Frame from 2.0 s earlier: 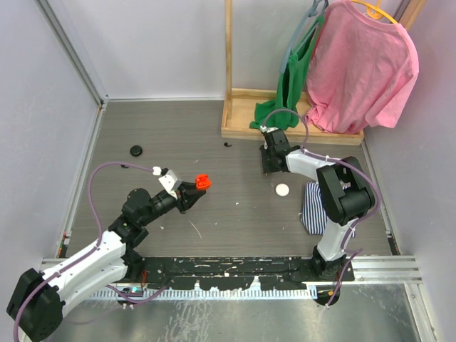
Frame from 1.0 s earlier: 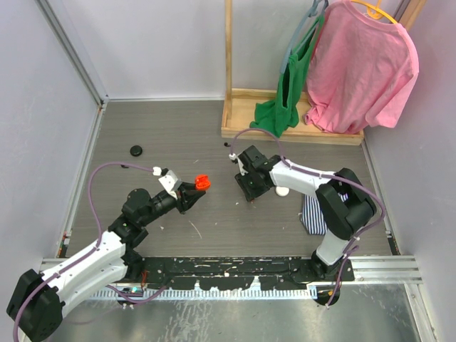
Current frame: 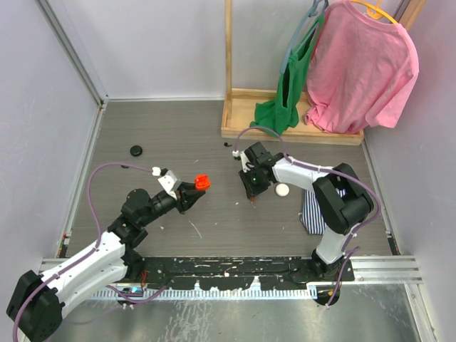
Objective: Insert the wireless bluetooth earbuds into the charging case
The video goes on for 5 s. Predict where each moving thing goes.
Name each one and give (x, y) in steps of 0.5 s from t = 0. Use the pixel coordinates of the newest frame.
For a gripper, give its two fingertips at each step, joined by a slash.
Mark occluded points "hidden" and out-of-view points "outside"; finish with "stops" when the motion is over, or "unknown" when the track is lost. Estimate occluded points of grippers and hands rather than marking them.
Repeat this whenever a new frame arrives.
robot's right gripper: (249, 197)/(252, 195) (255, 192)/(258, 190) (258, 191)/(262, 188) (249, 193)/(257, 188) (262, 192)/(268, 191) (257, 192)/(262, 192) (254, 189)/(258, 189) (252, 186)/(258, 185) (253, 187)/(257, 186) (250, 182)/(255, 180) (235, 170)/(239, 168)

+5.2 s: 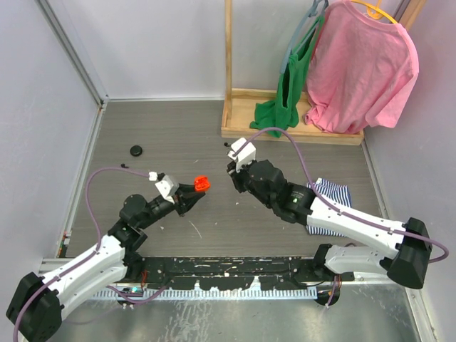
orange earbud: hidden (210, 178) (206, 182) (204, 185) stops
robot's right gripper: (229, 170)/(233, 166) (210, 180)/(213, 176) (205, 184)/(207, 180) (203, 185)/(205, 181) (202, 187)/(204, 182) (201, 186)/(203, 182) (201, 188)/(204, 184) (200, 193)/(205, 183) (205, 189)/(213, 176) stops

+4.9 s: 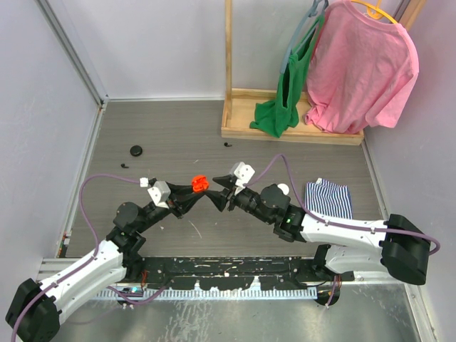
orange charging case: (199, 184) (199, 184) (200, 185) (203, 189) (205, 191) (205, 191) (205, 191) (205, 191) stops
orange earbud: (202, 185) (202, 185) (203, 185) (206, 190) (207, 192) hidden hidden hidden hidden hidden hidden
robot's left gripper: (200, 186)/(203, 191) (200, 186)/(203, 191) (200, 187)/(203, 192) (204, 192)/(206, 196) stops
robot's right gripper: (204, 190)/(212, 179) (206, 186)/(214, 177) (208, 185)/(218, 175) (212, 177)/(222, 163) (202, 182)/(210, 173) (200, 191)/(205, 185) (200, 190)/(203, 184) (203, 186)/(205, 178) (205, 185)/(209, 177) (205, 192)/(207, 184) (205, 194)/(206, 186)

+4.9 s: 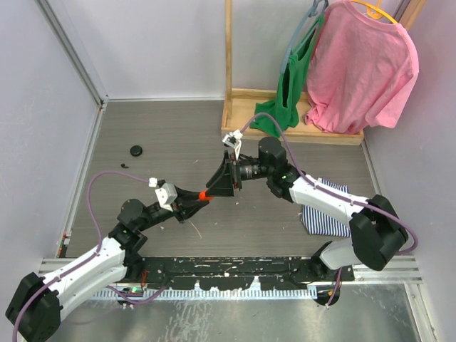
orange charging case: (205, 194) (207, 196) (210, 198) (211, 199) (212, 200) (213, 200) (215, 199) (218, 195) (230, 190) (249, 184) (268, 178)
robot's left gripper: (206, 194)/(208, 199) (206, 195)/(209, 200) (209, 198)/(211, 203) (210, 198)/(212, 204) (212, 200)/(213, 205) (212, 201)/(214, 206) (213, 200)/(214, 206) (212, 196)/(215, 208) (199, 180)/(212, 197) (183, 176)/(203, 186) (176, 176)/(198, 183)
robot's right gripper: (205, 194)/(206, 186) (213, 193)/(215, 179) (215, 208)/(214, 191) (214, 209)/(213, 197) (215, 209)/(214, 198) (216, 208)/(215, 196) (216, 207)/(215, 198) (218, 205)/(218, 199) (236, 190)/(240, 186) (263, 182)/(268, 181) (274, 184)/(279, 185)

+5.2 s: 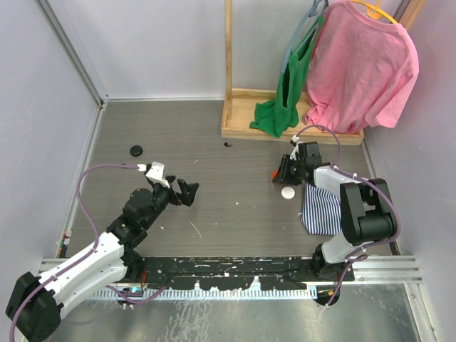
black charging case: (136, 150) (136, 150) (136, 150) (136, 150) (136, 150) (136, 150) (136, 150) (136, 150) (136, 151) (143, 154) (157, 156)
robot's left gripper: (175, 177)/(197, 183) (174, 177)/(197, 182) (171, 173)/(195, 176) (161, 167)/(185, 161) (140, 155)/(162, 144) (125, 139)/(147, 134) (128, 143)/(147, 146) (129, 150)/(146, 154) (130, 150)/(143, 154) (135, 150)/(144, 153) (152, 157)/(161, 161)
robot's right gripper: (274, 181)/(279, 182) (275, 180)/(287, 182) (278, 164)/(300, 166) (275, 168)/(294, 168) (273, 169)/(292, 166) (270, 173)/(290, 170) stops

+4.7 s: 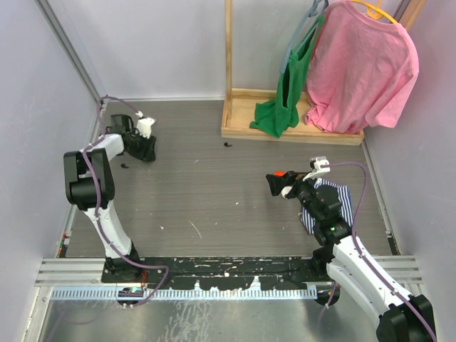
black charging case: (149, 155) (165, 159) (181, 167) (198, 170) (221, 173) (228, 171) (232, 168) (233, 167) (235, 167) (234, 176) (232, 181)
robot's left gripper: (145, 155)/(154, 159) (161, 156)/(171, 159) (173, 165)/(184, 169) (192, 166)/(202, 172) (219, 168)/(227, 177) (227, 165)/(235, 175) (230, 163)/(238, 173) (231, 161)/(240, 175) (225, 168)/(233, 187) (225, 173)/(229, 190) (229, 178)/(229, 189)
robot's right gripper: (268, 175)/(288, 173) (266, 177)/(286, 174) (256, 180)/(274, 175) (243, 177)/(261, 171) (230, 168)/(246, 161) (228, 169)/(239, 164) (230, 170)/(236, 166) (232, 168)/(236, 166) (233, 168)/(237, 165) (233, 178)/(236, 174) (230, 184)/(232, 179)

